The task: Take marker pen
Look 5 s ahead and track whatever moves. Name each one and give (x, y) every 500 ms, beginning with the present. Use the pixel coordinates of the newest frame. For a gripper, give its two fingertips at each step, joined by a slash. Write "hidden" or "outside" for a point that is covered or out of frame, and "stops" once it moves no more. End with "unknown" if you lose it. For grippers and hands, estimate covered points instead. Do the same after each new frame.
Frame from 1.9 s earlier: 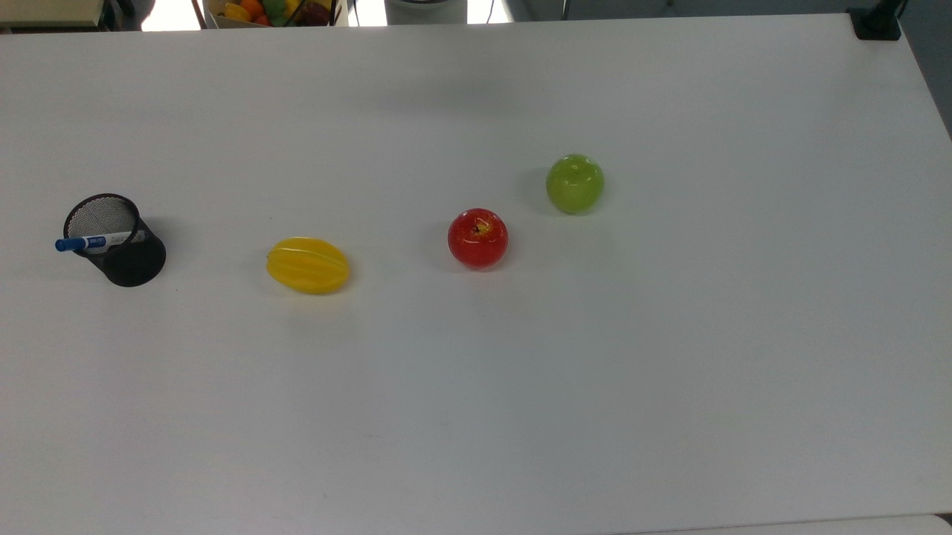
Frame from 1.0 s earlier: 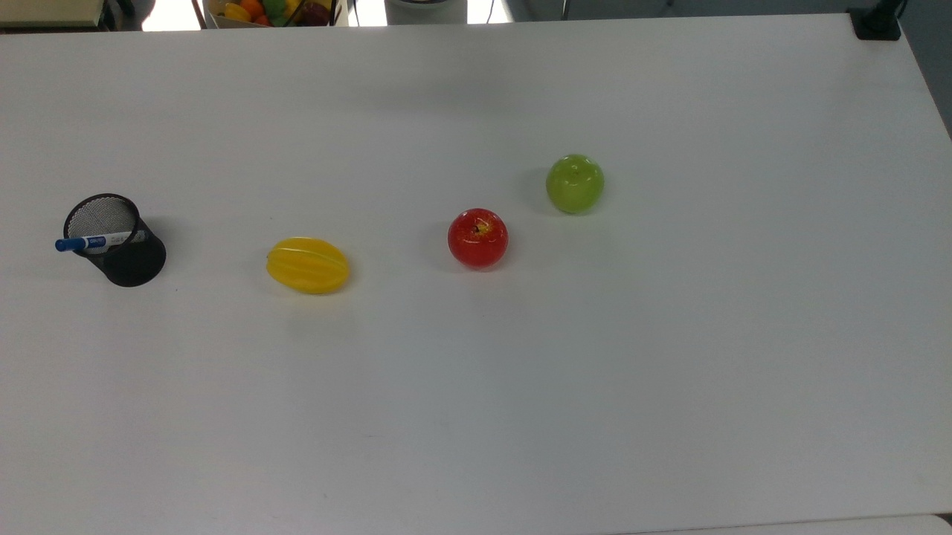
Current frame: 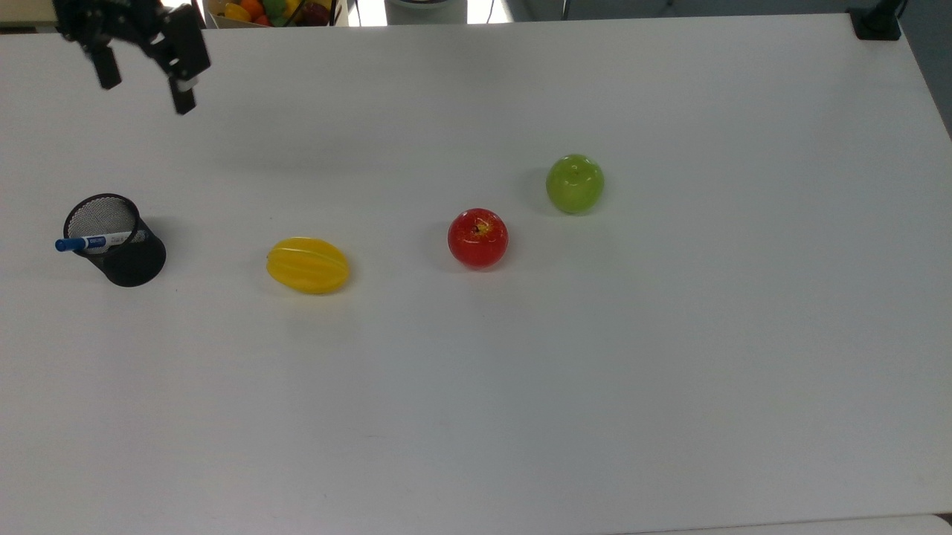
gripper: (114, 88)/(184, 111) (52, 143)/(119, 173) (23, 193)/(94, 226) (33, 208)/(105, 239) (21, 206)/(88, 237) (16, 232)/(76, 261) (24, 245)/(63, 263) (30, 249)/(70, 267) (44, 256)/(83, 273) stops

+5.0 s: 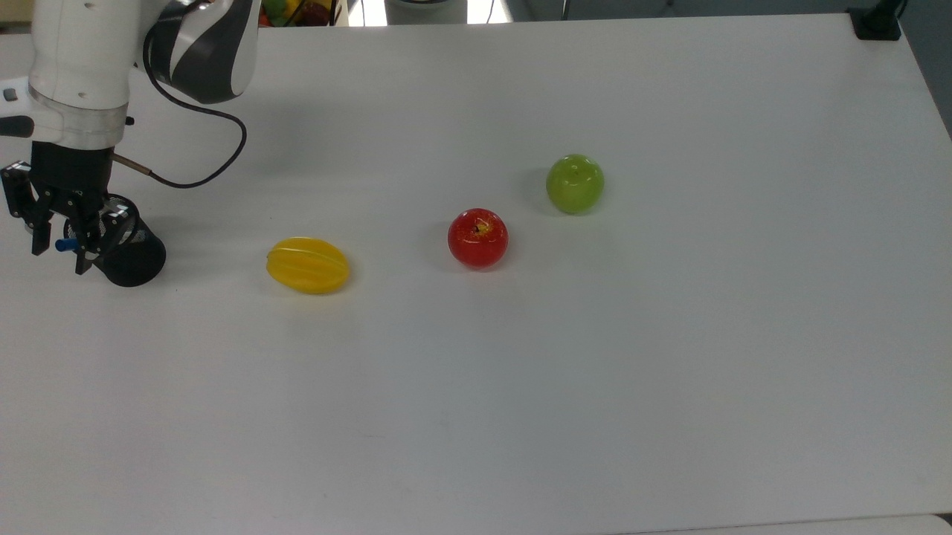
blue and white marker pen: (103, 239) (103, 239) (103, 239) (103, 239) (103, 241) (101, 241) (97, 238) (92, 235) (83, 230) (61, 218) (46, 195)
gripper: (41, 255)/(80, 272) (19, 236)/(62, 257) (43, 237)/(77, 261) (50, 243)/(72, 259) (54, 246)/(70, 257) (55, 247)/(68, 255) (54, 247)/(66, 255) (44, 243)/(56, 251) (31, 235)/(43, 243) (4, 218)/(16, 227) outside

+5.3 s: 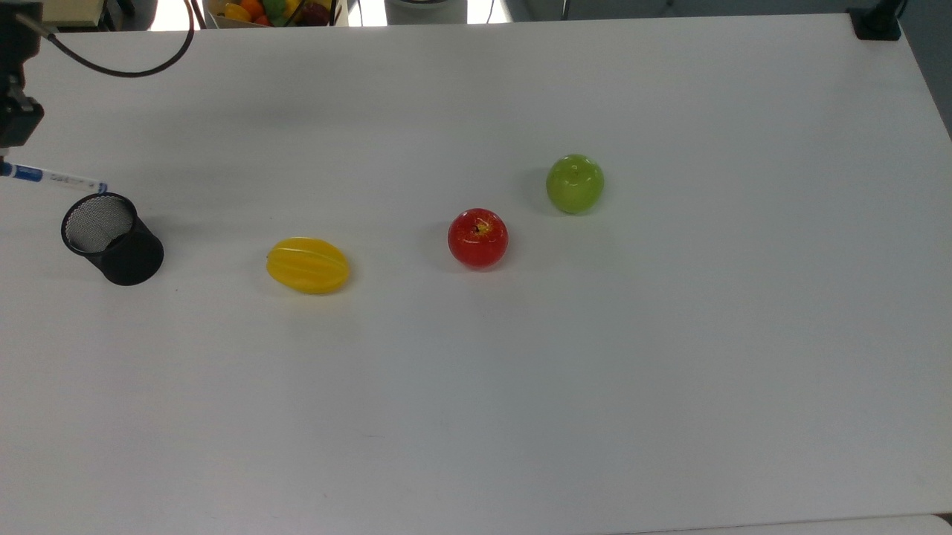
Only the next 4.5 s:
blue and white marker pen: (43, 177) (157, 139) (260, 94) (366, 76) (411, 109) (412, 146) stops
gripper: outside (99, 149)/(111, 156) (223, 118)/(238, 121) (362, 104)/(376, 104) (402, 152)/(416, 152) (401, 181)/(413, 182) (392, 178)/(433, 184) (351, 171)/(415, 183) (273, 95)/(343, 112) (236, 42)/(309, 57)

